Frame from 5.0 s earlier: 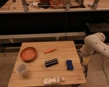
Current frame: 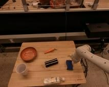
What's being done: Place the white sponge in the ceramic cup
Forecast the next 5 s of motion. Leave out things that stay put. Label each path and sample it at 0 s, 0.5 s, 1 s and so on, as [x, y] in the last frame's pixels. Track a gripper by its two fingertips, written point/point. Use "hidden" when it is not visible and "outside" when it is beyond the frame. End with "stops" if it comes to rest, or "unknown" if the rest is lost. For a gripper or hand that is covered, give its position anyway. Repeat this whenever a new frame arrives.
robot's right gripper: [73, 67]/[68, 56] [72, 68]/[67, 57] [72, 68]/[66, 58] [72, 68]/[66, 58] [71, 69]/[65, 59] [71, 69]/[65, 59] [71, 69]/[65, 59] [71, 69]/[65, 59] [71, 69]/[65, 59] [70, 68]/[65, 60] [68, 65]/[67, 63]

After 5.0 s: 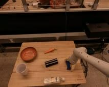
robot's right gripper: [68, 65]/[67, 63] [68, 66]/[66, 63] [69, 68]/[65, 60] stops

